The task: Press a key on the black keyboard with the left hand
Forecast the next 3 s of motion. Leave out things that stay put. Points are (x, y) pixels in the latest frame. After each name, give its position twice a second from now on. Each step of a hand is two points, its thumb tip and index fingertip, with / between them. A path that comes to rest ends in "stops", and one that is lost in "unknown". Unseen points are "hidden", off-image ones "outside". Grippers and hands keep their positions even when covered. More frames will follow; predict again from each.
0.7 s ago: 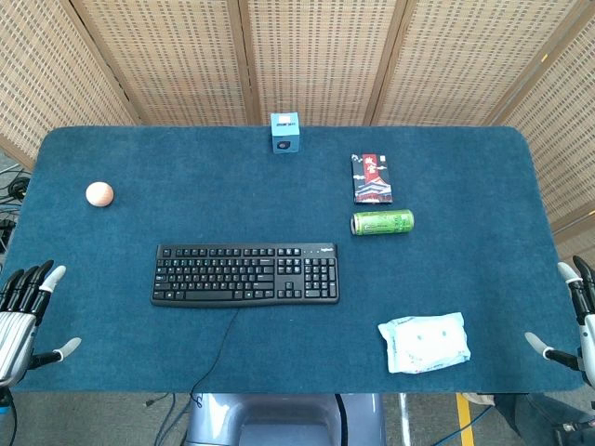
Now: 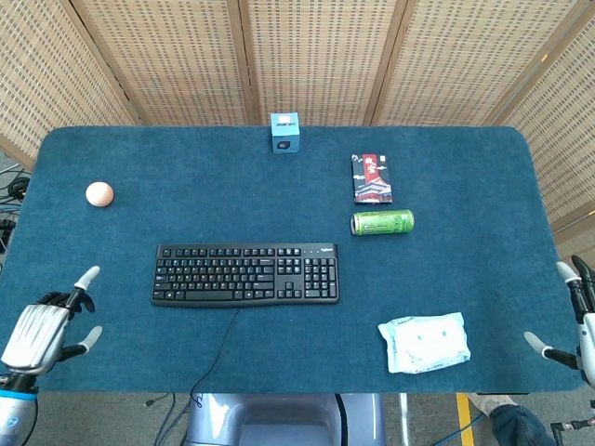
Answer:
left robot hand: (100, 328)/(98, 268) (151, 322)/(168, 284) (170, 320)/(185, 285) (177, 319)/(191, 284) (179, 318)/(191, 284) (174, 307)/(180, 263) (112, 303)/(95, 236)

